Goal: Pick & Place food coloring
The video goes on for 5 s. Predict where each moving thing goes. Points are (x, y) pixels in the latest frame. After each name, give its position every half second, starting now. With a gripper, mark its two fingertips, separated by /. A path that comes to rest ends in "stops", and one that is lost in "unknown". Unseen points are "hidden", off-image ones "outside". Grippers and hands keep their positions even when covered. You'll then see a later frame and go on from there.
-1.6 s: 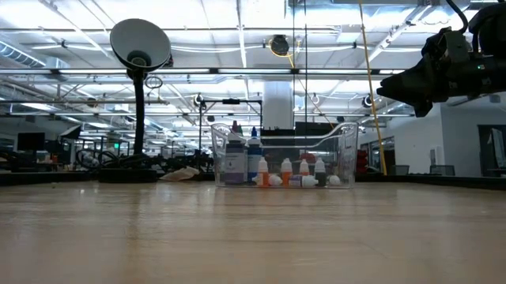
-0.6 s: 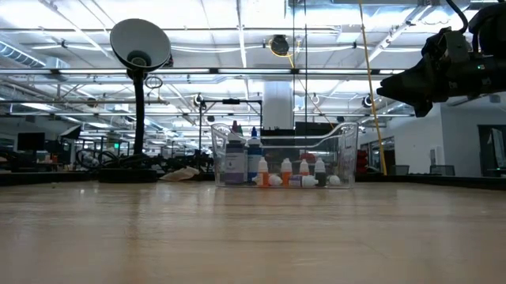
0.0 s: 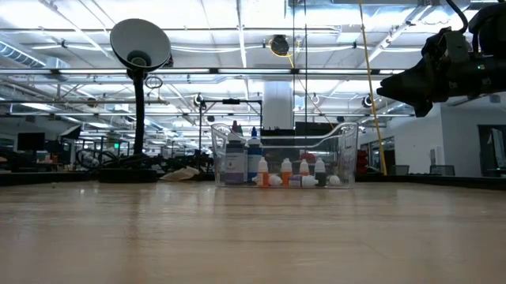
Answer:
large black food coloring bottle: hidden hidden hidden (248, 13) (251, 115) (251, 144) (252, 147) (252, 154) stops
robot's left gripper: outside outside outside (247, 14)/(252, 6) (252, 114)/(254, 113) (253, 145)/(255, 146) (254, 147)/(257, 147) (252, 147)/(260, 146) (270, 16)/outside outside (160, 28)/outside

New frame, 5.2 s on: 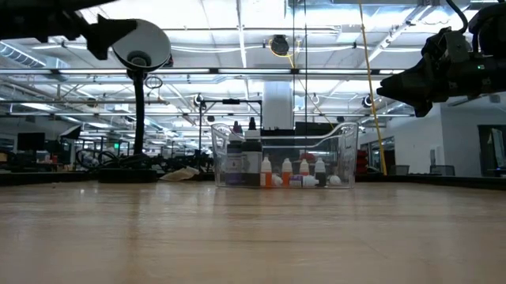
robot's left gripper: (141, 22)/outside (127, 18)/outside (132, 47)/(120, 23) (133, 71)/(122, 48) (133, 88)/(122, 70) stops

